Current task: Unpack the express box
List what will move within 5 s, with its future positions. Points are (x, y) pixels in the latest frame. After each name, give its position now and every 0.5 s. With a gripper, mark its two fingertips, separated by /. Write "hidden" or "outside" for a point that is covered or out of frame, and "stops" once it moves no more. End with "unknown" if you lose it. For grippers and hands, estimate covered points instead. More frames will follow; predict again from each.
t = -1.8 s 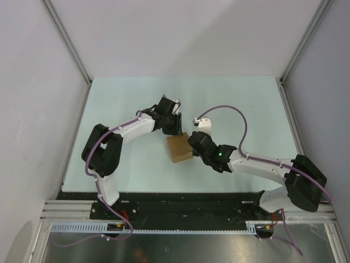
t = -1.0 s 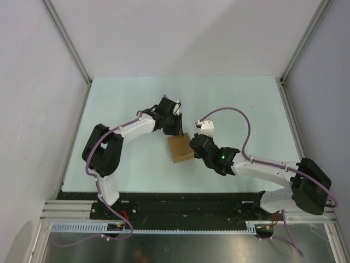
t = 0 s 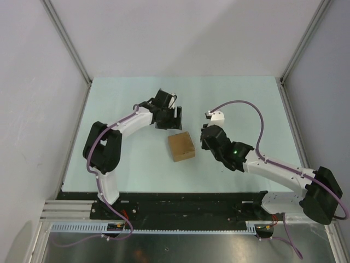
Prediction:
robot's left gripper: (168, 128)/(181, 128) (162, 130)/(174, 130) (165, 142)/(174, 142) (169, 143)/(171, 143) (164, 145)/(165, 145) (156, 156)/(157, 156) (162, 147)/(170, 146) (172, 147)/(175, 147) (170, 147)/(171, 147) (168, 147)/(169, 147) (168, 147)/(168, 147)
robot's right gripper: (203, 136)/(205, 136) (204, 139)/(205, 139) (202, 139)/(204, 139) (201, 140)/(202, 140) (200, 141)/(201, 140) stops

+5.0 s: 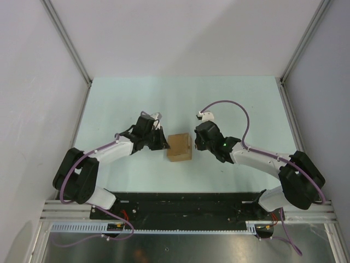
brown cardboard box: (179, 147) (173, 146) (170, 145) (172, 145) (174, 145) (176, 145) (176, 145) (176, 145) (178, 145) (180, 144) (183, 143)
yellow utility knife: (198, 146) (196, 146) (191, 145) (191, 145) (191, 142) (190, 136) hidden hidden hidden hidden hidden
robot's left gripper: (168, 147)/(168, 147) (159, 153)/(159, 153) (156, 153)/(156, 153) (153, 151)/(159, 149) (164, 158)/(168, 157) (153, 145)/(160, 142) (160, 122)/(168, 119) (166, 126)/(173, 123) stops
robot's right gripper: (197, 141)/(198, 141) (195, 141)/(196, 141) (188, 142)/(189, 141) (189, 142)/(190, 142) (188, 140)/(189, 139) (190, 131)/(191, 130) (167, 151)/(168, 150) (160, 153)/(161, 152) (166, 153)/(166, 152) (171, 158)/(172, 157) (180, 158)/(181, 157)

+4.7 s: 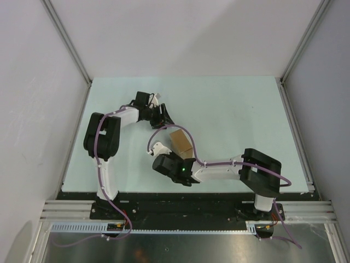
brown cardboard box: (182, 144) (184, 142) (186, 140) (190, 138) (190, 138) (190, 138) (190, 138) (190, 138) (190, 138) (191, 138) (193, 140)
yellow utility knife: hidden hidden hidden hidden (214, 131) (211, 129) (208, 128) (207, 128) (207, 128) hidden hidden
robot's left gripper: (167, 127)/(174, 124) (168, 126)/(175, 123) (174, 127)/(181, 124) (173, 132)/(180, 130) (167, 116)/(178, 113) (175, 125)/(190, 124) (174, 130)/(191, 129) (174, 134)/(190, 133) (177, 136)/(191, 133) (179, 138)/(191, 133) (182, 139)/(192, 134)
robot's right gripper: (174, 158)/(175, 157) (185, 156)/(186, 156) (197, 149)/(199, 148) (205, 140)/(206, 140) (215, 128)/(216, 129) (210, 124)/(211, 124) (208, 124)/(210, 124) (207, 124)/(208, 124) (206, 125)/(207, 125) (206, 129)/(207, 129) (207, 131)/(209, 131)

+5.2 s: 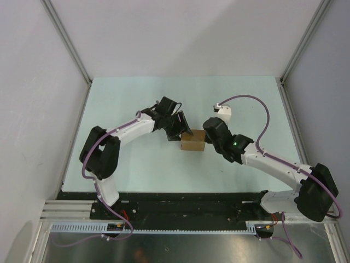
brown cardboard box: (193, 140) (194, 140) (194, 140) (194, 140) (195, 140) (194, 140) (195, 138) (195, 135) stops
yellow utility knife: hidden hidden hidden hidden (217, 122) (206, 134) (208, 136) (209, 134) (207, 129) (197, 135) (191, 132)
robot's left gripper: (182, 140)/(192, 134) (183, 140)/(192, 134) (183, 140)/(192, 134) (183, 140)/(192, 134) (180, 137)/(194, 132) (180, 122)/(194, 119) (176, 118)/(189, 115) (179, 121)/(190, 119) (181, 127)/(192, 124) (184, 126)/(191, 124) (185, 126)/(191, 125)
robot's right gripper: (208, 132)/(209, 132) (209, 133)/(210, 134) (209, 135)/(211, 135) (209, 135)/(210, 135) (217, 118)/(218, 118) (203, 131)/(204, 131) (204, 141)/(205, 140) (209, 130)/(210, 130) (205, 126)/(207, 126) (191, 134)/(192, 134) (187, 129)/(188, 129)

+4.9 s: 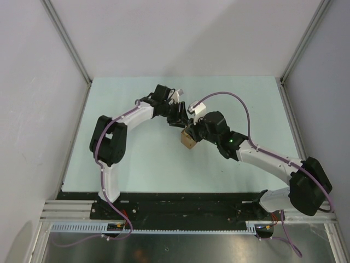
yellow utility knife: (191, 131) (191, 132) (190, 133) hidden hidden hidden hidden hidden (193, 130) (197, 129) (198, 128)
robot's right gripper: (187, 130)/(188, 129) (187, 129)/(188, 128) (187, 130)/(188, 129) (190, 133)/(191, 132) (192, 133)/(193, 133) (189, 132)/(190, 131) (189, 133)/(190, 132) (189, 134)/(190, 133) (191, 133)/(192, 132) (197, 130)/(197, 129) (196, 132)/(197, 131)

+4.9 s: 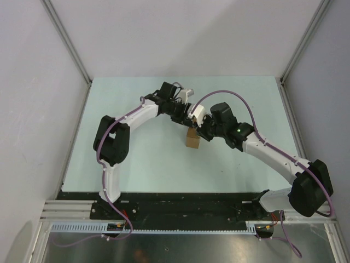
brown cardboard box: (195, 132) (195, 132) (195, 132) (193, 130) (190, 127) (188, 127) stops
yellow utility knife: (197, 128) (203, 123) (215, 110) (222, 105) (223, 105) (214, 109) (203, 114) (191, 120) (183, 124) (182, 125) (181, 125)
robot's left gripper: (188, 125)/(193, 126) (179, 118)/(189, 121) (187, 136)/(194, 141) (200, 144)/(206, 149) (194, 141)/(200, 145) (179, 141)/(187, 145) (160, 125)/(171, 124) (173, 126)/(179, 123) stops
robot's right gripper: (197, 132)/(197, 131) (200, 125)/(200, 124) (214, 104)/(216, 104) (224, 101)/(226, 101) (224, 102)/(226, 102) (224, 104)/(225, 104) (206, 109)/(207, 109) (188, 115)/(189, 114) (180, 121)/(181, 121) stops

